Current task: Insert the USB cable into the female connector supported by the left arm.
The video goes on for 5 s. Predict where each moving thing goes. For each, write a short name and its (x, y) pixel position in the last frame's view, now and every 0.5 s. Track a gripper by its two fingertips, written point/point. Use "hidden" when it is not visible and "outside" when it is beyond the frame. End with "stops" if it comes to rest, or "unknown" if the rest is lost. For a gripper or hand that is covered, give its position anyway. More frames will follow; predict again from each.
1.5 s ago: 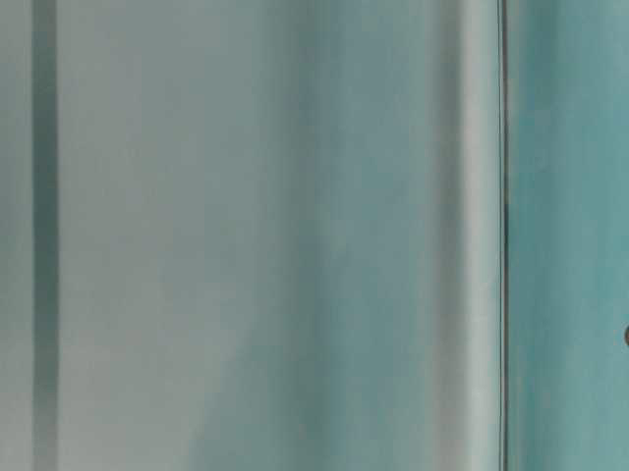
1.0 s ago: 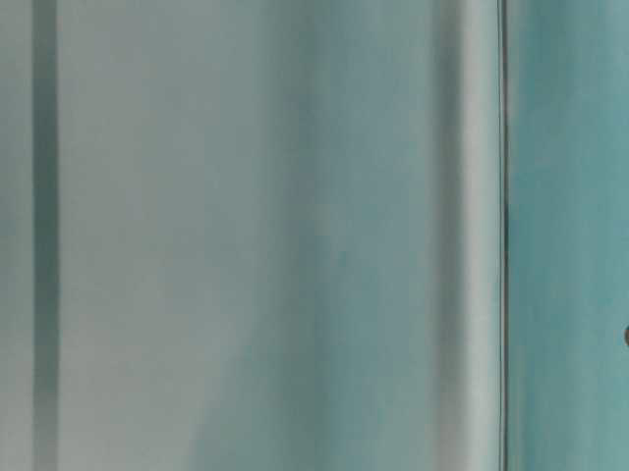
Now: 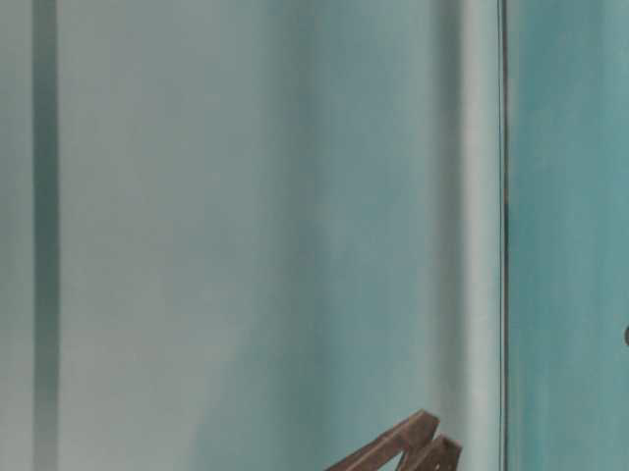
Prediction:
left gripper: (430, 414)/(453, 441) (454, 407)/(485, 432) (478, 399)/(516, 423) (502, 401)/(546, 426) (513, 409)/(559, 436) (505, 405)/(549, 431) (503, 404)/(547, 429) (511, 410)/(556, 438) (527, 424)/(575, 456) (537, 432)/(587, 468) (576, 431)/(614, 469)

